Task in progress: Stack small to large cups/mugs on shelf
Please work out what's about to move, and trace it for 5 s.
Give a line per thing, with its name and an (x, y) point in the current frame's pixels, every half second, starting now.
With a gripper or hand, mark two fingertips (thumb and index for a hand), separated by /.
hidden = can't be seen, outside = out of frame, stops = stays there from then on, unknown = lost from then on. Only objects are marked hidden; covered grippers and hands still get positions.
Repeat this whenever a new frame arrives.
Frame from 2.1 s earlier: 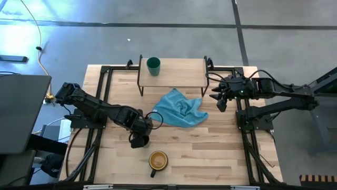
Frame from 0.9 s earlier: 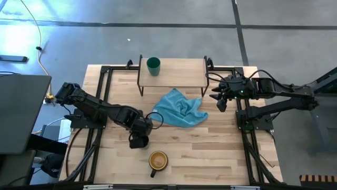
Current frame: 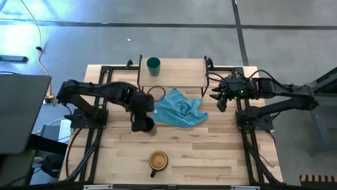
tall dark gray cup: (149, 127) (154, 113) (160, 101) (165, 90) (171, 79) (174, 67) (175, 62) (174, 60) (172, 61) (171, 62) (171, 63)
robot's left gripper: (147, 117)/(147, 117) (151, 103)/(151, 103) (155, 92)/(155, 92) (159, 79)/(159, 79) (164, 71)/(164, 71) (167, 56)/(167, 56) (169, 56)/(169, 56) (167, 51)/(167, 51) (166, 52)/(166, 52) (164, 54)/(164, 54) (165, 55)/(165, 55)
robot's right gripper: (209, 95)/(211, 91) (209, 95)/(211, 90) (208, 95)/(210, 90) (208, 95)/(210, 90) (205, 101)/(207, 96) (200, 104)/(202, 100) (201, 96)/(202, 91) (205, 87)/(206, 81) (205, 85)/(206, 79) (204, 83)/(206, 78) (201, 85)/(202, 80)

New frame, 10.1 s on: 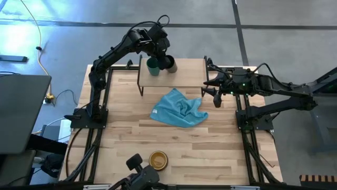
robot's left gripper: (165, 56)/(165, 56) (165, 56)/(165, 57) (166, 54)/(167, 56) (170, 52)/(172, 54) (174, 52)/(174, 55) (172, 54)/(172, 58) (173, 54)/(173, 58) (173, 55)/(173, 58) (172, 55)/(173, 59) (174, 56)/(174, 60) (173, 60)/(173, 62)

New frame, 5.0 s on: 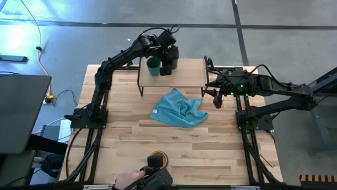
tall dark gray cup: (172, 59) (171, 60) (171, 63) (171, 65) stops
human hand: (144, 173)/(148, 174) (144, 178)/(147, 176) (143, 183)/(146, 181) (143, 186)/(146, 184) (144, 186)/(146, 184) (144, 185)/(146, 183) (144, 184)/(147, 183) (144, 183)/(147, 182) (145, 182)/(148, 182) (145, 182)/(148, 182) (142, 184)/(145, 183)
robot's left gripper: (173, 60)/(173, 62) (173, 65)/(173, 65) (172, 70)/(172, 70) (172, 70)/(172, 70) (172, 70)/(172, 70) (172, 70)/(172, 70) (172, 69)/(172, 72) (173, 67)/(173, 70) (173, 66)/(174, 70) (174, 65)/(174, 69) (176, 65)/(176, 68)

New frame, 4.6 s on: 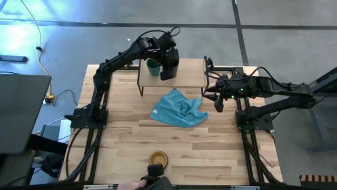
human hand: (145, 182)/(148, 182) (141, 185)/(144, 184) (138, 187)/(141, 185) outside outside outside outside outside outside outside outside
robot's left gripper: (174, 65)/(174, 69) (176, 64)/(176, 67) (170, 54)/(171, 58) (149, 43)/(150, 48) (150, 84)/(150, 88) (150, 112)/(149, 115) (138, 121)/(137, 126) (140, 146)/(139, 149) (141, 150)/(141, 154) (141, 155)/(141, 159) (146, 160)/(145, 164)
robot's right gripper: (204, 96)/(205, 91) (204, 96)/(205, 91) (204, 96)/(205, 91) (203, 95)/(204, 89) (200, 102)/(201, 97) (195, 109)/(196, 104) (194, 117)/(194, 111) (193, 118)/(193, 112) (196, 126)/(195, 120) stops

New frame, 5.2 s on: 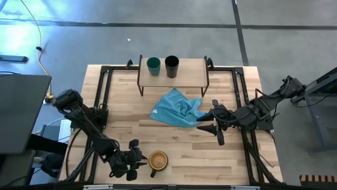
black mug with yellow interior: (158, 161) (165, 160) (171, 159) (173, 158) (173, 158) (173, 158) (173, 158) (173, 158) (173, 158) (178, 158) (185, 149)
robot's left gripper: (148, 160)/(147, 164) (154, 160)/(154, 163) (163, 152)/(163, 156) (166, 147)/(166, 151) (159, 131)/(160, 134) (155, 124)/(156, 128) (148, 121)/(149, 124) (146, 120)/(147, 124) stops
robot's right gripper: (197, 128)/(197, 121) (198, 128)/(197, 122) (200, 129)/(200, 123) (200, 136)/(201, 132) (185, 149)/(187, 144) (178, 150)/(179, 145) (176, 152)/(177, 146) (177, 152)/(178, 146) (176, 154)/(177, 149) (179, 148)/(179, 148) (183, 138)/(183, 138)

